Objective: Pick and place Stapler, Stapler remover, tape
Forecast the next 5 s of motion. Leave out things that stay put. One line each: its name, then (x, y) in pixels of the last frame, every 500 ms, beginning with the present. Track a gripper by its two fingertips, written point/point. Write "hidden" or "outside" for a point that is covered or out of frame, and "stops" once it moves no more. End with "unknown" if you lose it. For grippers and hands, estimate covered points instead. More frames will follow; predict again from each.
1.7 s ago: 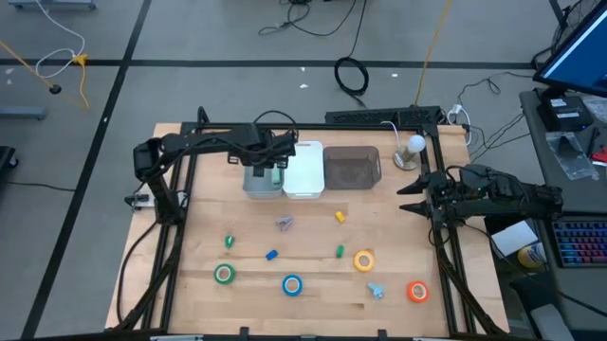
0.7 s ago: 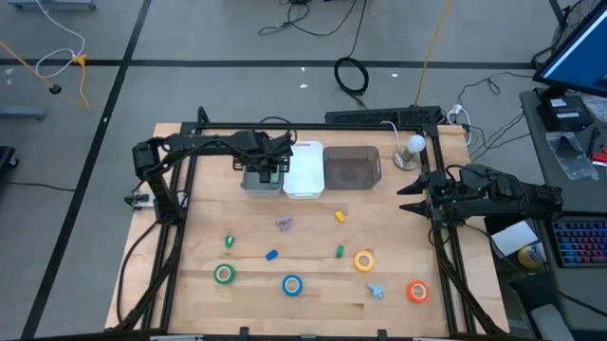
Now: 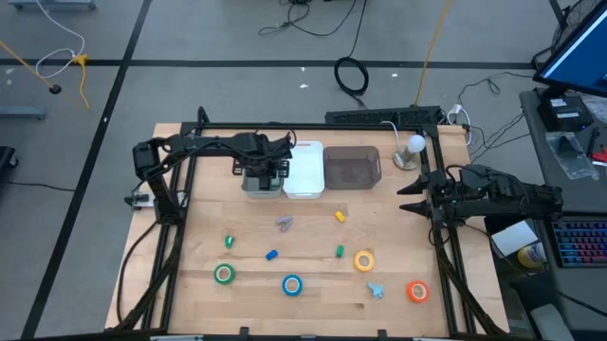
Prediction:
robot's left gripper: (260, 174)/(268, 175) (260, 174)/(267, 175) (257, 174)/(270, 174) (265, 168)/(274, 168) (280, 181)/(284, 183) (280, 239)/(281, 239) (277, 250)/(283, 256) (263, 251)/(272, 263) (262, 253)/(271, 264) (266, 255)/(271, 260) (267, 256)/(270, 259)

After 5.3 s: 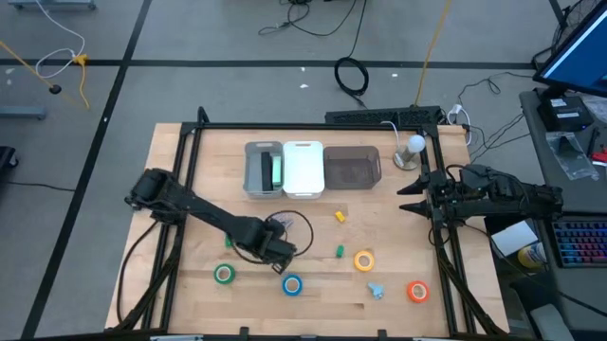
robot's left gripper: (266, 249)/(269, 252) (255, 201)/(259, 203) (249, 166)/(253, 168) (251, 156)/(254, 160) (247, 152)/(250, 156) (252, 154)/(254, 158) (251, 158)/(253, 162) (252, 160)/(255, 165) (248, 157)/(253, 164) (241, 176)/(248, 180) (227, 219)/(235, 221)

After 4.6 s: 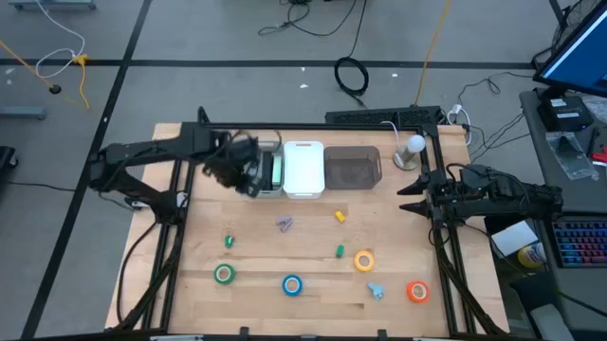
green staple remover: (229, 242) (229, 242) (229, 242) (228, 241) (228, 241) (227, 241) (227, 241) (229, 238) (241, 224) hidden hidden
robot's left gripper: (239, 187)/(246, 190) (225, 223)/(234, 225) (220, 234)/(230, 235) (222, 238)/(234, 239) (220, 238)/(232, 239) (221, 240)/(232, 241) (223, 240)/(229, 241) (227, 239)/(231, 239) (237, 231)/(242, 232) (250, 188)/(254, 188) (254, 156)/(258, 155)

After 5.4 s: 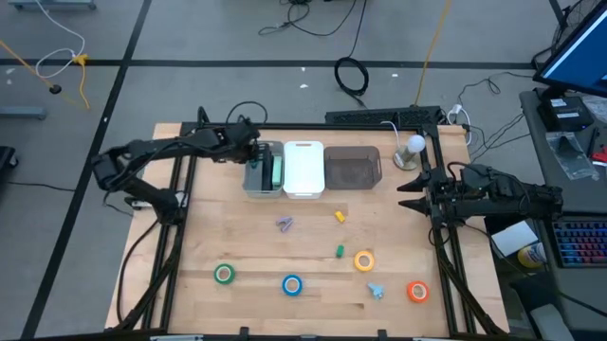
robot's right gripper: (398, 202)/(397, 190) (398, 203)/(397, 191) (398, 182)/(402, 171) (393, 200)/(394, 189) (388, 201)/(389, 190) (388, 200)/(389, 189) (388, 200)/(389, 189) (388, 200)/(389, 189) (388, 200)/(389, 189) (389, 204)/(388, 193) (389, 205)/(388, 194)

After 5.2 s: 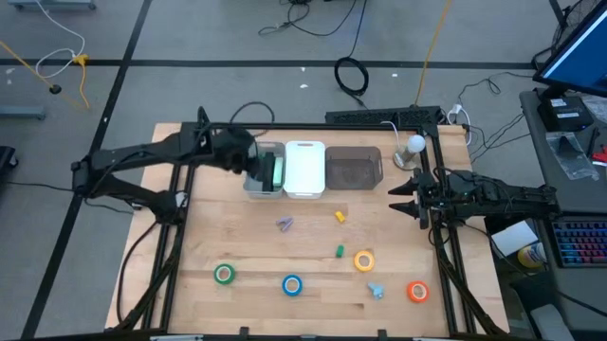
robot's left gripper: (259, 164)/(265, 167) (263, 187)/(268, 192) (258, 182)/(262, 188) (244, 190)/(246, 196) (235, 193)/(235, 200) (229, 194)/(229, 201) stops
robot's right gripper: (389, 205)/(388, 193) (389, 205)/(388, 193) (385, 201)/(385, 190) (367, 204)/(365, 192) (349, 197)/(349, 185) (333, 207)/(335, 196) (332, 216)/(337, 206) (336, 221)/(342, 212) (336, 223)/(344, 215) (337, 221)/(345, 213) (337, 217)/(345, 209)

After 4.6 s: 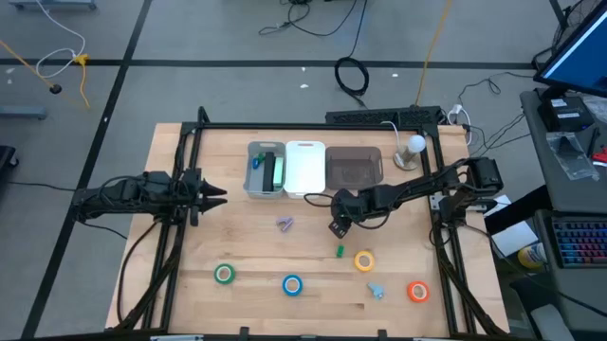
yellow staple remover: hidden hidden hidden hidden hidden hidden hidden (316, 201) (305, 184) (304, 186) (303, 189)
robot's left gripper: (227, 193)/(227, 201) (227, 193)/(227, 201) (227, 193)/(227, 201) (227, 193)/(227, 201) (227, 193)/(227, 201) (227, 193)/(227, 201) (227, 194)/(227, 200) (227, 187)/(227, 192) (236, 180)/(236, 185) (266, 180)/(265, 184) (293, 184)/(294, 188)
robot's right gripper: (337, 220)/(345, 212) (337, 217)/(345, 209) (337, 215)/(345, 208) (338, 216)/(346, 209) (341, 217)/(350, 210) (342, 216)/(347, 213) (337, 219)/(340, 218) (310, 204)/(312, 203) (303, 186)/(304, 184) (302, 187)/(303, 184) (301, 191)/(302, 189)

